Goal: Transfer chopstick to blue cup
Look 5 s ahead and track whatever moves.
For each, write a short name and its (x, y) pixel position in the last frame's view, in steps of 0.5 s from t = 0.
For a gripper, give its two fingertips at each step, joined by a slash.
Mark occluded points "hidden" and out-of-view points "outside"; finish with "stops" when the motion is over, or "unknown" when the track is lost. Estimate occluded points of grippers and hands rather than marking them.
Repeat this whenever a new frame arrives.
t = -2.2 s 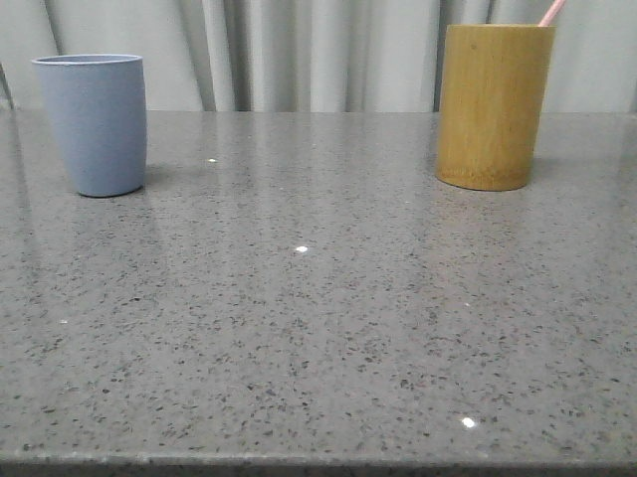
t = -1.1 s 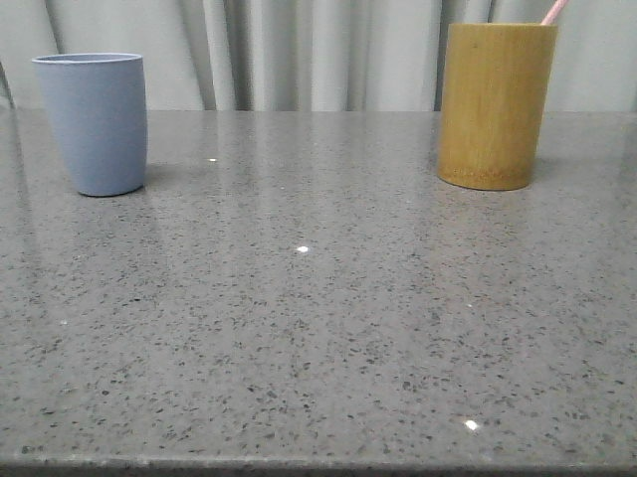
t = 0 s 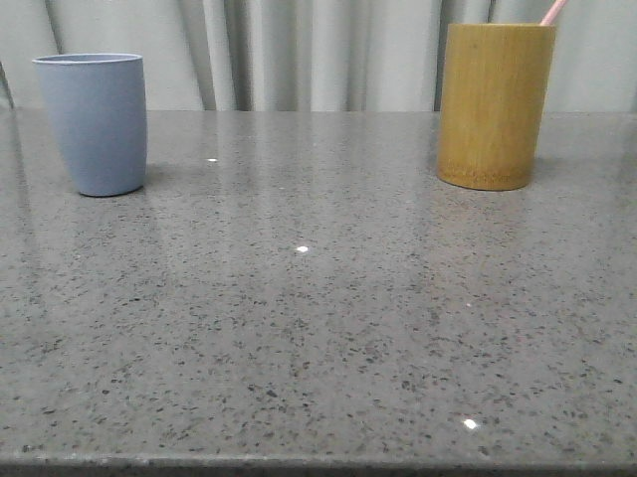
blue cup: (97, 123) (97, 123) (97, 123) (97, 123) (94, 124) (128, 106) (215, 94) (305, 105) (315, 125) (316, 125) (320, 128)
black gripper: outside outside outside (7, 64)/(102, 41) (28, 83)/(86, 64) (73, 82)/(95, 69) (159, 75)/(173, 62) (253, 86)/(268, 73) (266, 100)/(282, 88) (261, 88)/(294, 76) (252, 69)/(315, 57)

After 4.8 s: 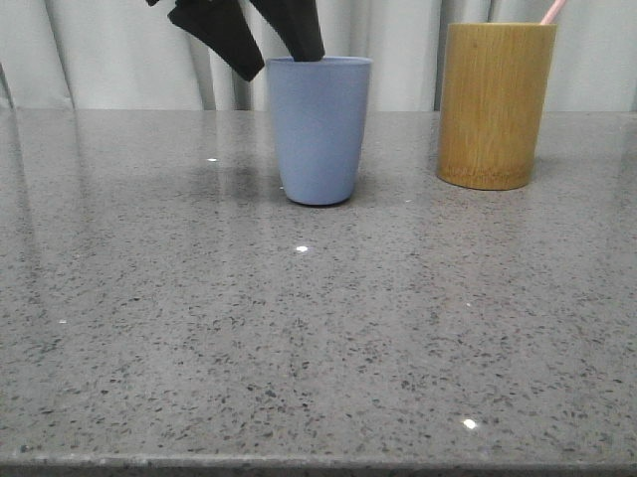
pink chopstick: (532, 46) (532, 46) (532, 46) (532, 46) (532, 46) (532, 46) (532, 46) (533, 45) (537, 44) (547, 17) hidden
black gripper: (253, 75)/(313, 63) (252, 60)/(320, 48) outside outside outside outside outside outside outside outside outside

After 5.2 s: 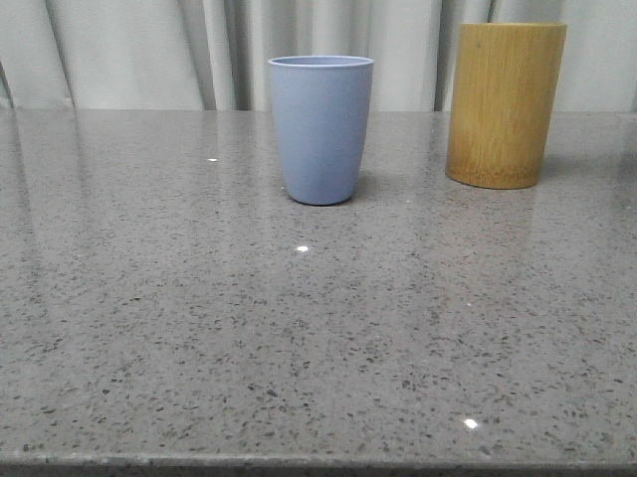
pink chopstick: hidden hidden (343, 32) (348, 55) (346, 59) stops

